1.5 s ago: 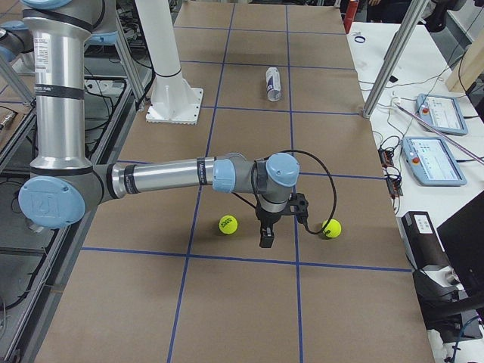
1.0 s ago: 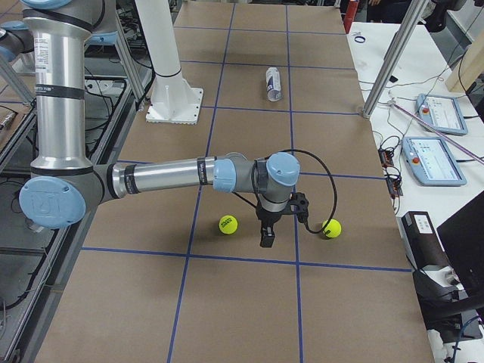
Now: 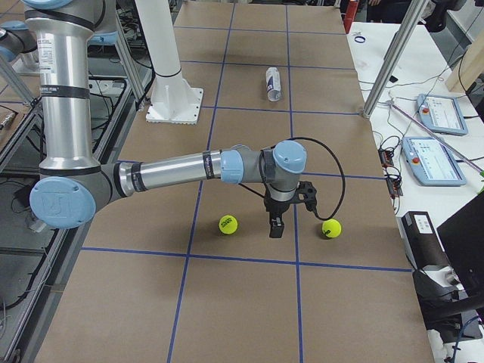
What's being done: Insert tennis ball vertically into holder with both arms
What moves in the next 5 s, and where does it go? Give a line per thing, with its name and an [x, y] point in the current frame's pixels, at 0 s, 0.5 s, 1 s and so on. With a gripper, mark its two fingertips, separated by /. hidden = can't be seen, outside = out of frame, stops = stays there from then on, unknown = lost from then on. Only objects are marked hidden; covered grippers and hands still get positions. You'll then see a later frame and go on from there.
robot's left gripper: outside outside outside outside outside outside/[295, 1] [309, 10]/[295, 15] [297, 36]/[281, 39] [281, 63]/[265, 65] [279, 71]/[263, 73] [283, 77]/[267, 79]
robot's right gripper: [271, 211]/[275, 234] [281, 201]/[288, 224] [285, 201]/[293, 224] [285, 202]/[293, 225] [285, 202]/[293, 225] [285, 203]/[293, 225] [284, 203]/[292, 226] [284, 205]/[291, 227] stops

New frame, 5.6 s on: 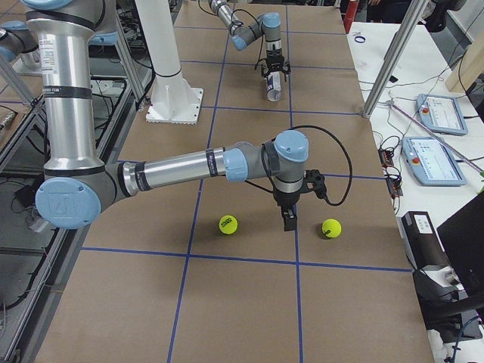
clear tennis ball can: [273, 83] [273, 84] [274, 84] [273, 84] [273, 84] [272, 84] [272, 84] [272, 83] [273, 82] [273, 77] [274, 73]
robot's left gripper: [285, 82]/[269, 84] [284, 88]/[268, 90] [283, 91]/[268, 93] [283, 94]/[267, 96] [282, 95]/[267, 97] [281, 96]/[266, 98] [281, 97]/[266, 99] [280, 97]/[268, 100] [280, 93]/[268, 96] [281, 82]/[267, 86] [284, 68]/[269, 71]

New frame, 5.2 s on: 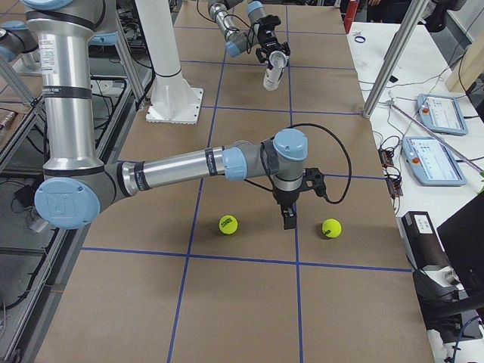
clear tennis ball can: [275, 71] [277, 76] [279, 81] [276, 86] [275, 88] [277, 89] [275, 90] [273, 92] stops
robot's left gripper: [288, 65]/[273, 69] [298, 59]/[285, 62] [296, 66]/[284, 69] [287, 78]/[275, 80] [289, 73]/[277, 76] [290, 76]/[278, 80] [288, 79]/[276, 83] [285, 80]/[273, 84] stops

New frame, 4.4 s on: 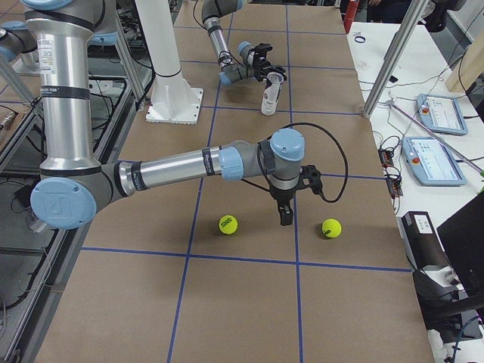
robot's right gripper: [277, 200]/[284, 223] [277, 199]/[284, 223] [277, 199]/[284, 223] [277, 199]/[284, 223] [277, 199]/[284, 223] [277, 199]/[284, 222] [279, 187]/[282, 211] [256, 182]/[254, 205] [238, 194]/[236, 216] [236, 206]/[234, 227] [232, 210]/[231, 231]

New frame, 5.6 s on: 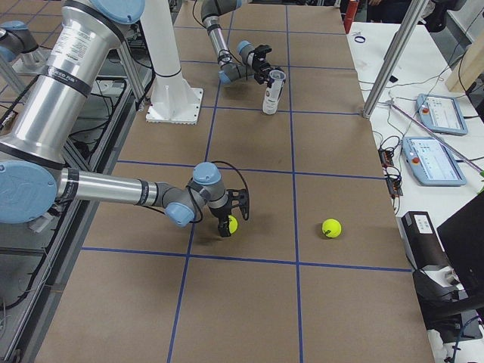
yellow tennis ball with logo: [228, 225] [229, 223] [241, 199] [259, 162] [274, 112] [277, 83] [279, 68] [279, 61] [278, 66] [271, 106] [270, 108]
robot's right gripper: [230, 216]/[229, 236] [231, 218]/[231, 232] [239, 198]/[239, 213] [262, 152]/[261, 167] [278, 103]/[275, 116] [279, 71]/[275, 82] [284, 59]/[278, 69] [282, 59]/[277, 68] [282, 61]/[276, 71] [282, 58]/[275, 70] [283, 64]/[278, 77]

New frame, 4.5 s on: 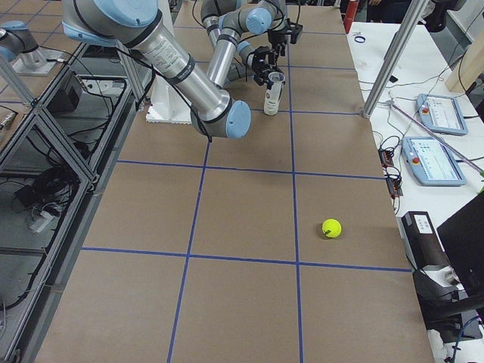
yellow tennis ball: [331, 228] [331, 228] [331, 228] [331, 228] [331, 228] [331, 228] [331, 228] [332, 228] [332, 228] [332, 221] [333, 192]
robot's right gripper: [282, 58]/[275, 70] [284, 65]/[278, 78] [299, 93]/[298, 107] [322, 133]/[326, 150] [334, 183]/[342, 202] [327, 211]/[335, 231] [327, 221]/[336, 241] [328, 220]/[336, 239] [327, 218]/[333, 238] [326, 222]/[331, 237] [334, 197]/[338, 210]

